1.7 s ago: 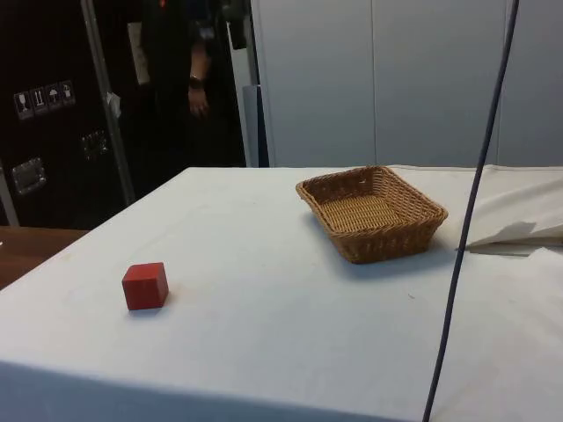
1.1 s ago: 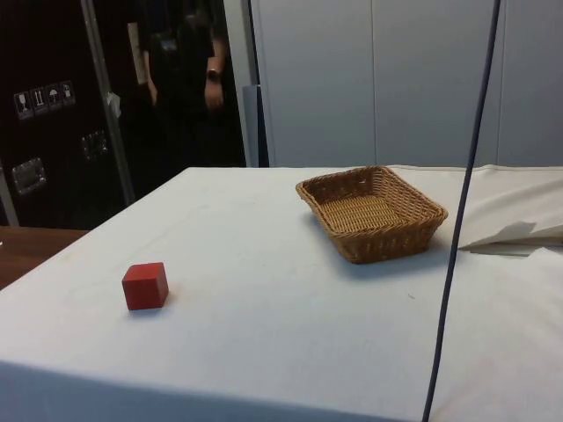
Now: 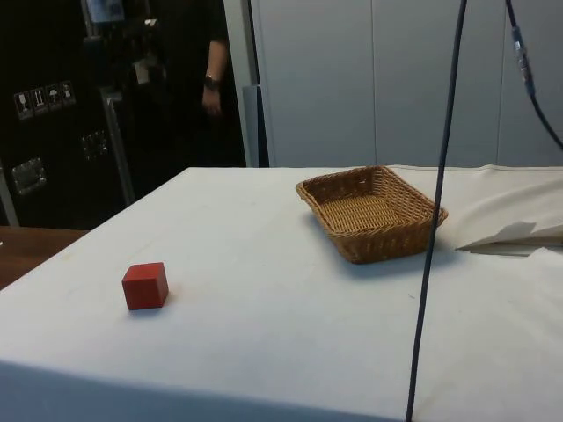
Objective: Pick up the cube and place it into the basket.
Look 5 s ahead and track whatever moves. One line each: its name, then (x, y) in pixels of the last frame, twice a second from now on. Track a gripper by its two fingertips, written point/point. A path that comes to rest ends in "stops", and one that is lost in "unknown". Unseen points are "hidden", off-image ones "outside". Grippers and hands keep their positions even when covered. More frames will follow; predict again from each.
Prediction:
black robot gripper: (127, 133)/(161, 105) (123, 162)/(155, 134) (120, 191)/(149, 162) (117, 220)/(143, 191) (113, 230)/(140, 197) (115, 241)/(142, 209) (121, 258)/(145, 227) (125, 277)/(147, 245) (129, 296)/(149, 264) (134, 300)/(147, 275) (135, 292)/(147, 270)

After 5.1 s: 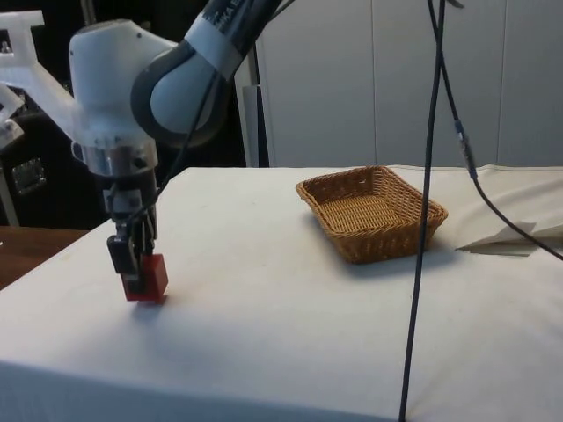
red cube: (144, 277) (155, 249) (178, 209) (204, 182) (232, 169) (259, 156) (287, 142) (312, 153) (336, 164) (359, 178) (368, 197)
black robot gripper: (135, 290)/(147, 268) (148, 262)/(157, 241) (172, 221)/(180, 203) (200, 193)/(206, 178) (228, 180)/(233, 165) (256, 166)/(259, 152) (284, 152)/(286, 139) (310, 163)/(310, 149) (336, 173)/(335, 160) (360, 186)/(357, 172) (370, 206)/(365, 189)

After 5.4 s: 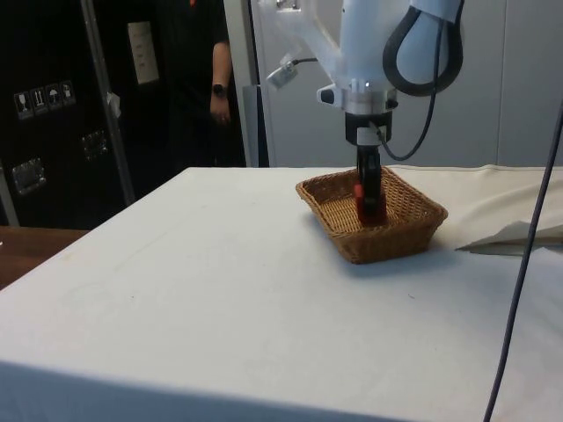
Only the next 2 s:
black robot gripper: (371, 212)/(367, 191) (370, 212)/(364, 185) (363, 191)/(359, 166) (342, 166)/(341, 144) (316, 147)/(317, 127)

